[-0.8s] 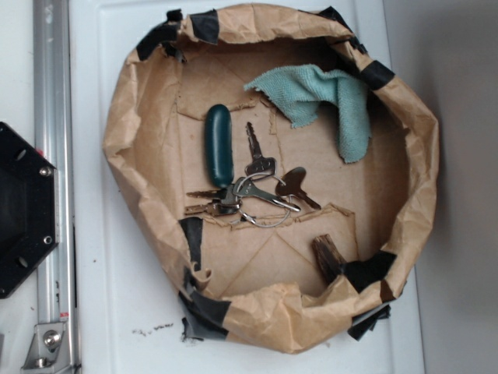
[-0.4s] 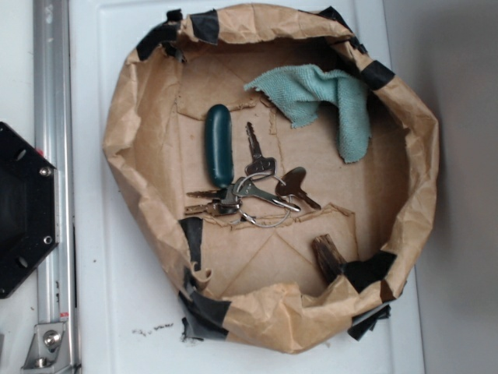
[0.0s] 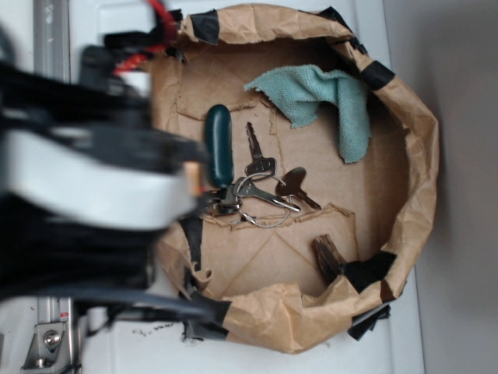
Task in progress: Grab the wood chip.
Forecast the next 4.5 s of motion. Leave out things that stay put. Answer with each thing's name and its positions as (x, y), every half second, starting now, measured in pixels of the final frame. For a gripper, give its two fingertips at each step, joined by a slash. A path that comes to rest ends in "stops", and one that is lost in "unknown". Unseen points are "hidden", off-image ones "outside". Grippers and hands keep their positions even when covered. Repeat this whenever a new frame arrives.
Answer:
black robot gripper: (140, 154)/(140, 207) (243, 145)/(235, 197) (268, 163)/(255, 212) (275, 187)/(258, 233) (282, 205)/(262, 249) (311, 219)/(282, 256) (331, 224)/(300, 259) (337, 241)/(302, 270) (337, 252)/(302, 276) (327, 254)/(294, 277)

